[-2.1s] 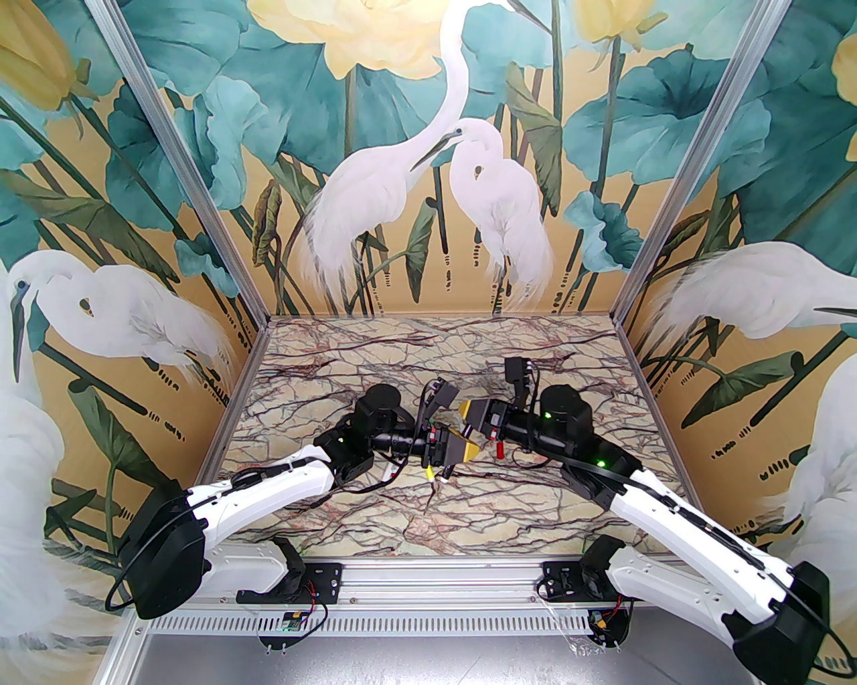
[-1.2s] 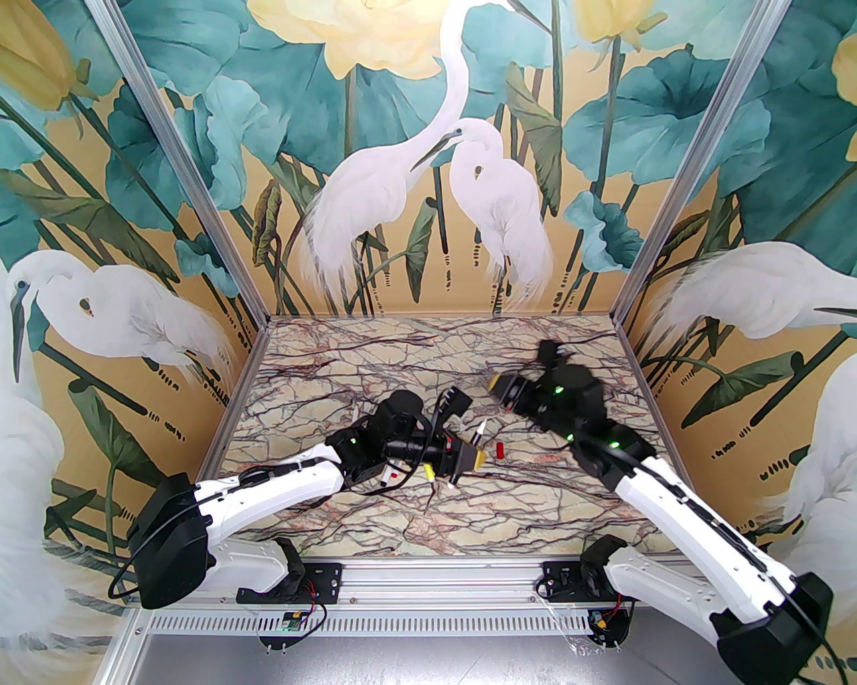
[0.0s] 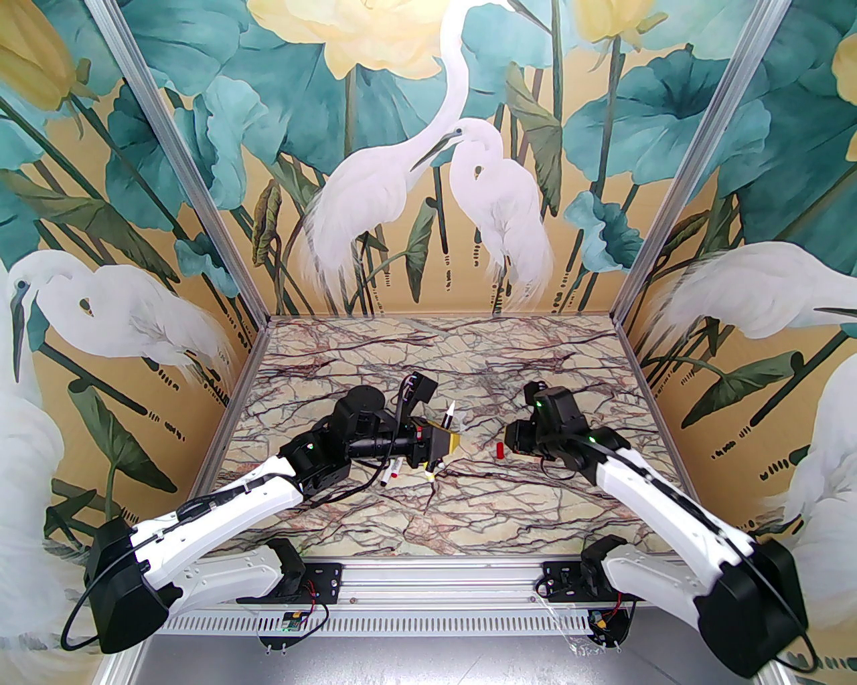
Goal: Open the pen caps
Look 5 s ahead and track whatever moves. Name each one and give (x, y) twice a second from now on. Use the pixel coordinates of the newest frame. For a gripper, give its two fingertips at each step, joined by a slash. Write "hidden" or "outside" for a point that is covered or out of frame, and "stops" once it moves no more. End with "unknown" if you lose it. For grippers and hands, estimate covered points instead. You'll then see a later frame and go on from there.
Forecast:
slim black-and-white marker: (441, 438) (442, 441) (443, 441) (443, 441) (446, 441) (446, 441) (446, 441) (423, 433) (400, 426) (379, 427) (368, 429)
left gripper: (459, 438)/(455, 441) (459, 443)/(455, 445) (459, 444)/(455, 447) (459, 444)/(455, 447) (462, 444)/(458, 447) (462, 444)/(458, 447) (462, 444)/(458, 447) (434, 437)/(429, 438) (406, 431)/(401, 431) (384, 432)/(379, 432) (372, 433)/(367, 433)

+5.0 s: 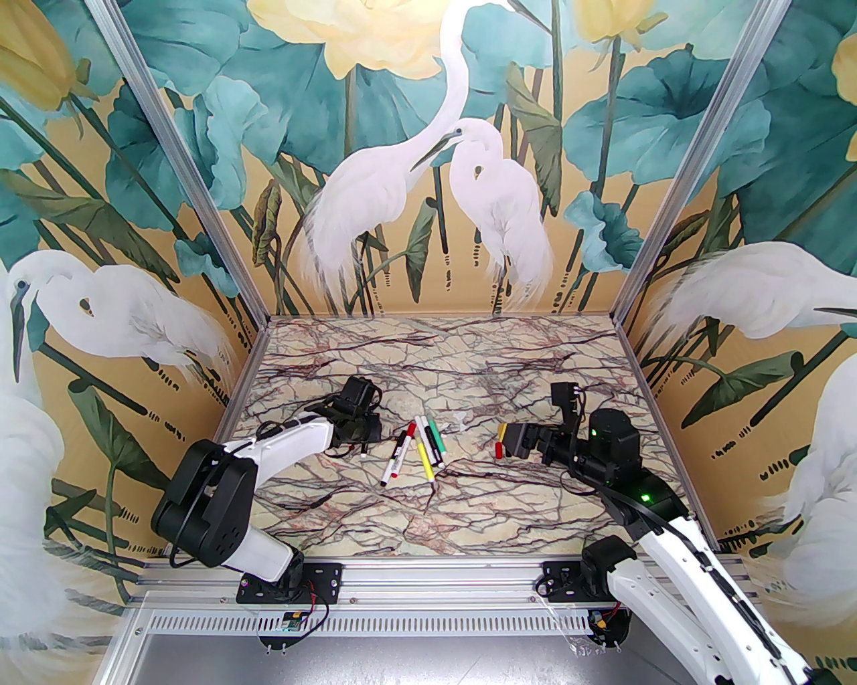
black marker cap: (402, 438) (402, 438) (402, 438) (402, 438) (402, 438) (402, 438) (402, 438) (402, 438) (399, 438) hidden (398, 408)
left gripper: (372, 433)/(367, 433) (373, 431)/(367, 431) (373, 430)/(367, 430) (373, 432)/(366, 432) (375, 432)/(363, 431) (375, 423)/(360, 421) (385, 431)/(369, 429) (399, 453)/(383, 450) (397, 458)/(382, 454) (393, 458)/(384, 455) (397, 444)/(389, 442)

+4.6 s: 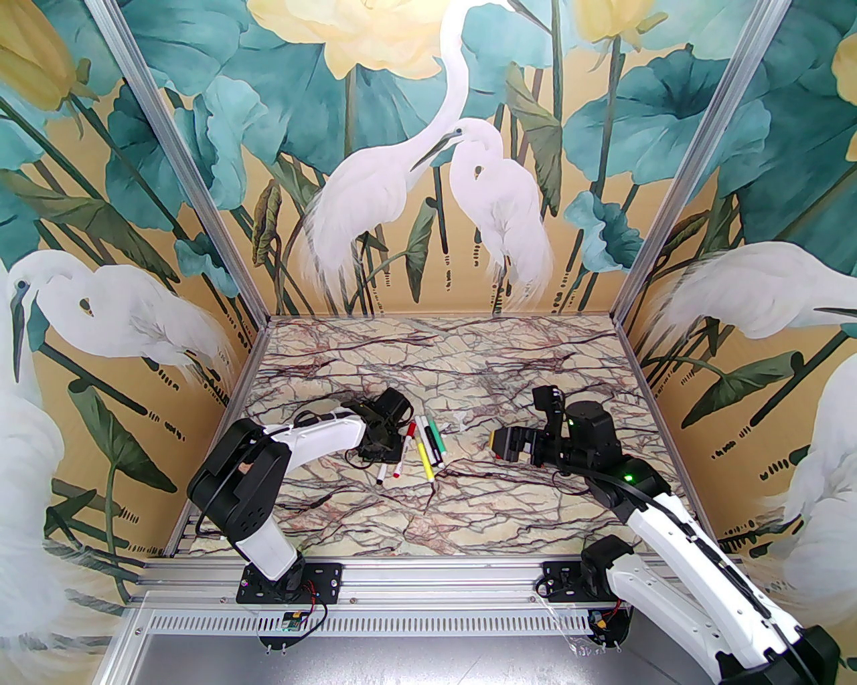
white marker with black end: (387, 459) (392, 441) (425, 439) (451, 445) (458, 449) (459, 449) (459, 449) (459, 449) (458, 448) (453, 446) (451, 446)
black marker cap: hidden (398, 408) (432, 412) (461, 417) (469, 418) (470, 419) (470, 419) (470, 419) (469, 418) stops
left gripper: (392, 458)/(384, 455) (398, 441)/(390, 439) (431, 436)/(425, 437) (456, 445)/(451, 447) (464, 450)/(458, 453) (465, 451)/(459, 454) (465, 451)/(459, 454) (465, 451)/(459, 454) (466, 449)/(461, 452) stops
right gripper: (489, 438)/(497, 447) (491, 431)/(499, 440) (478, 415)/(486, 425) (462, 409)/(471, 419) (459, 409)/(469, 420) (458, 410)/(468, 420) (458, 413)/(466, 420) (459, 413)/(465, 419) (458, 412)/(463, 418) (452, 409)/(457, 414) (451, 408)/(455, 413)

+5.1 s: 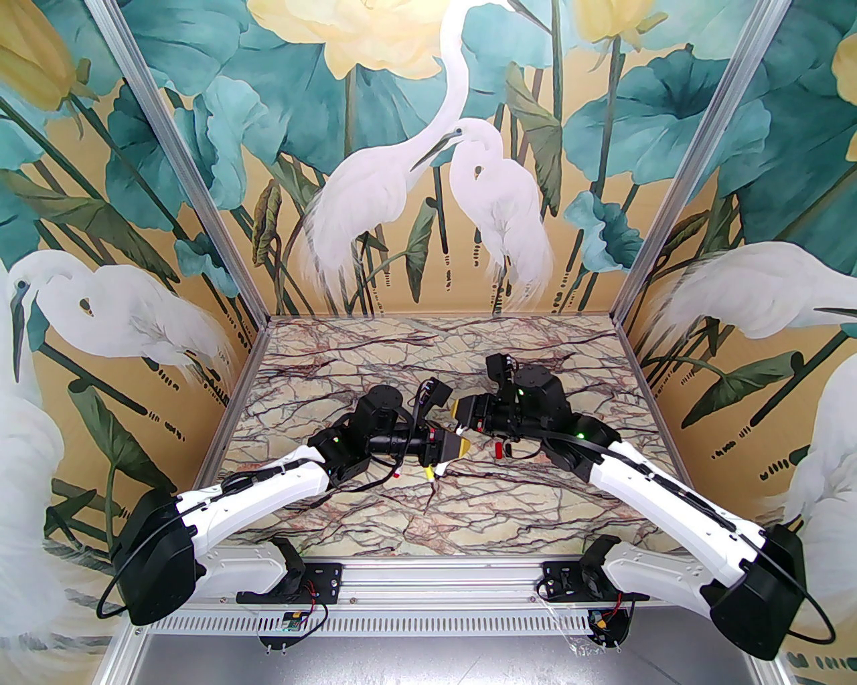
white marker with black end: (451, 446) (453, 446) (457, 456) (462, 466) (465, 476) (439, 453) (420, 446) stops
black marker cap: (463, 416) (466, 415) hidden hidden hidden hidden hidden hidden hidden (517, 447) (517, 448)
left gripper: (470, 446)/(465, 449) (473, 443)/(467, 448) (477, 455)/(472, 459) (482, 467)/(476, 470) (485, 480)/(479, 482) (458, 454)/(452, 456) (438, 445)/(433, 448) stops
right gripper: (451, 408)/(455, 413) (453, 405)/(457, 412) (468, 397)/(472, 403) (484, 388)/(487, 394) (499, 379)/(501, 384) (507, 399)/(512, 404) (514, 419)/(521, 421) (513, 431)/(521, 432) (513, 438)/(521, 438) stops

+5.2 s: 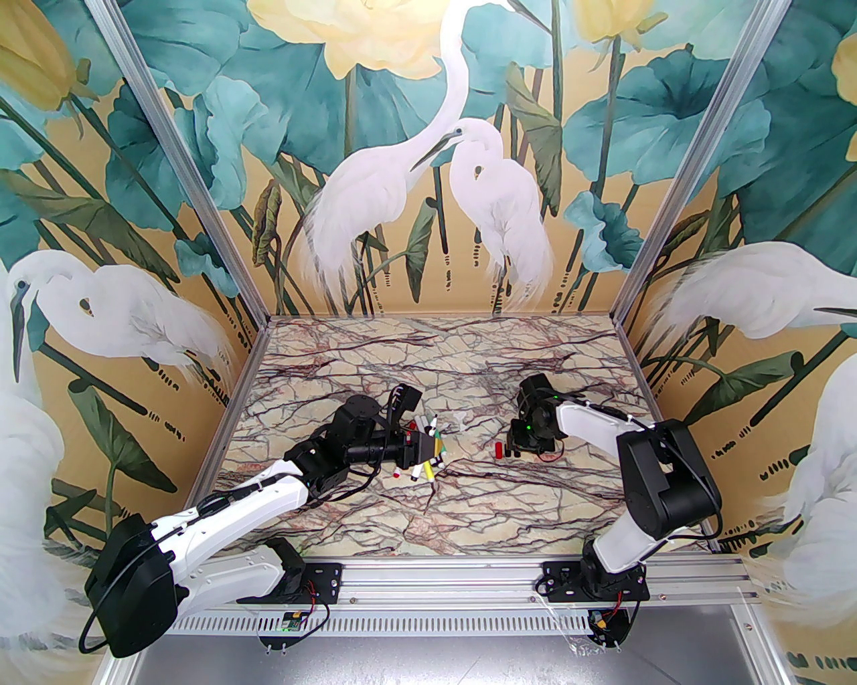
white marker with black end: (426, 448) (423, 448) (419, 444) (407, 436) (394, 427) (387, 426) (384, 428) (382, 430) (382, 431) hidden hidden
left gripper: (441, 446)/(435, 449) (438, 446)/(433, 449) (429, 442)/(423, 444) (414, 437)/(407, 437) (399, 431)/(391, 430) (391, 430)/(383, 428) (390, 432)/(378, 429) (390, 431)/(375, 429) (393, 435)/(377, 431) (406, 453)/(390, 449) (412, 460)/(396, 456)
right gripper: (510, 444)/(524, 444) (509, 432)/(522, 433) (502, 425)/(512, 432) (500, 428)/(509, 437) stops

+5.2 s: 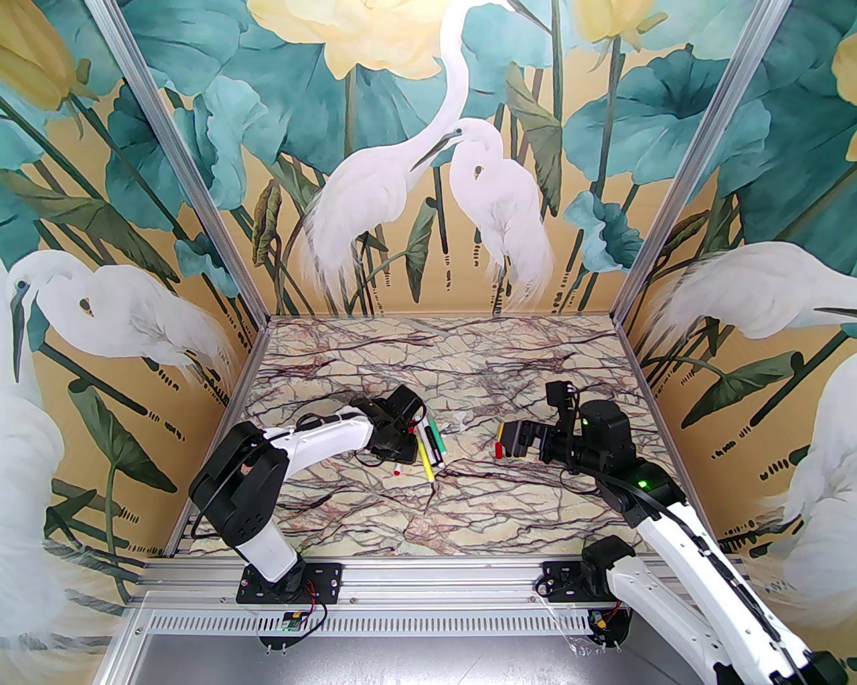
white marker with red cap: (404, 449) (404, 448) (402, 447) (397, 437) (419, 441) (446, 446) (455, 450) stops
left gripper: (411, 458)/(395, 454) (408, 455)/(396, 451) (404, 452)/(396, 449) (401, 442)/(393, 440) (421, 445)/(414, 444) (449, 451)/(444, 452) (459, 456)/(453, 457) (461, 458)/(456, 459) stops
right gripper: (498, 431)/(505, 440) (498, 431)/(505, 440) (495, 429)/(502, 440) (492, 431)/(500, 440) (474, 427)/(483, 436) (461, 417)/(471, 426) (458, 416)/(468, 425) (457, 417)/(467, 425) (456, 418)/(465, 425) (457, 419)/(462, 423) (451, 415)/(457, 420)

